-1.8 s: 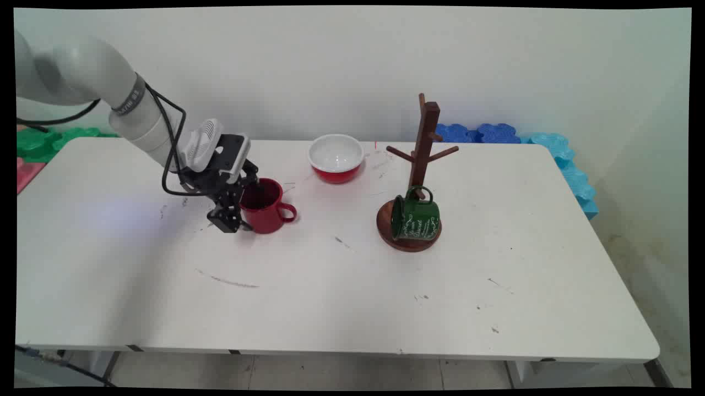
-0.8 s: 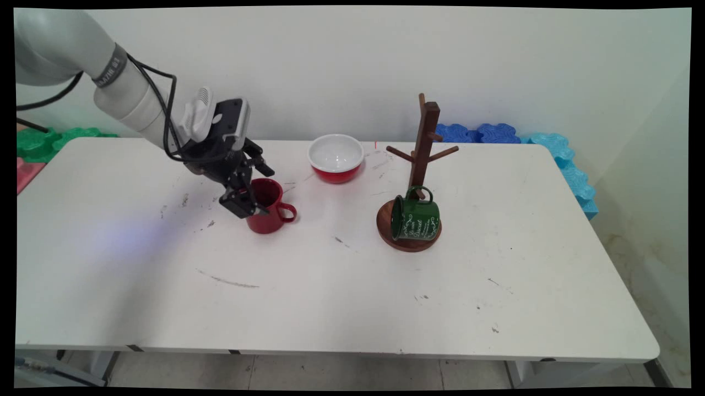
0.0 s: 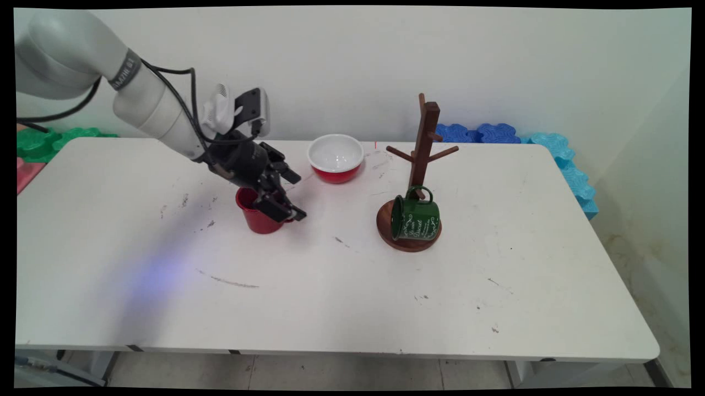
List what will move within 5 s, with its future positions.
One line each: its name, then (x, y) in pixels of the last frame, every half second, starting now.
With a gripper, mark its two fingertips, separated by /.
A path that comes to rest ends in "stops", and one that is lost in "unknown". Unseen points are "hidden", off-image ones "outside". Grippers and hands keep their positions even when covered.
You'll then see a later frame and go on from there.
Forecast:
black robot gripper: (304, 216)/(298, 179) (331, 219)/(320, 185) (351, 221)/(337, 189) (370, 222)/(353, 193) (383, 225)/(364, 197) (393, 228)/(372, 200) (400, 228)/(379, 201) (404, 227)/(382, 202) (408, 228)/(386, 204) (411, 229)/(390, 206) (413, 228)/(398, 212)

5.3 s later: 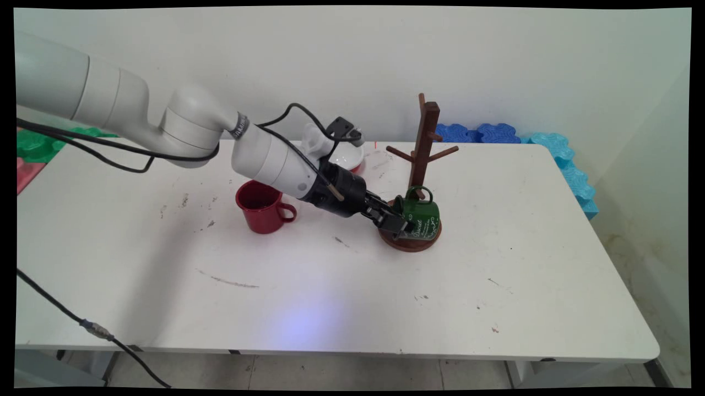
green patterned mug: (416, 216) (423, 215) (423, 215) (425, 215) (428, 216) (432, 218) (435, 220) (429, 224) (413, 224) (387, 215) (362, 199)
black robot gripper: (414, 228)/(402, 215) (411, 223)/(409, 218) (411, 223)/(409, 218) (412, 223)/(411, 218) (414, 223)/(413, 219) (418, 226)/(417, 221) (420, 227)/(419, 222) (412, 230)/(412, 226) (394, 231)/(395, 225) (366, 220)/(369, 215) (342, 204)/(345, 199)

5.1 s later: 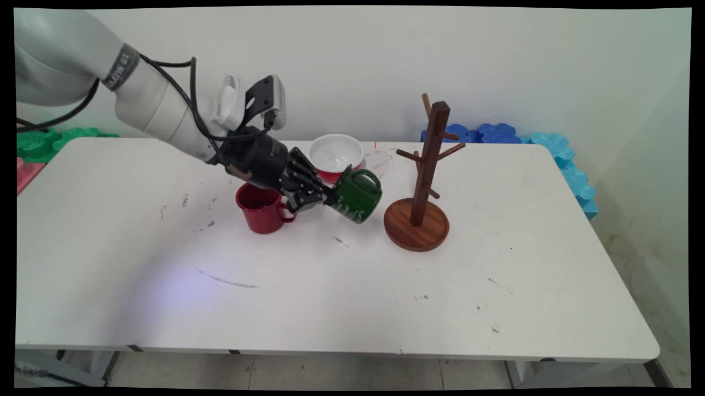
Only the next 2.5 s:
green patterned mug: (356, 195) (339, 191) (327, 190) (323, 193) stops
black robot gripper: (336, 200)/(339, 195) (320, 195)/(323, 190) (309, 192)/(312, 187) stops

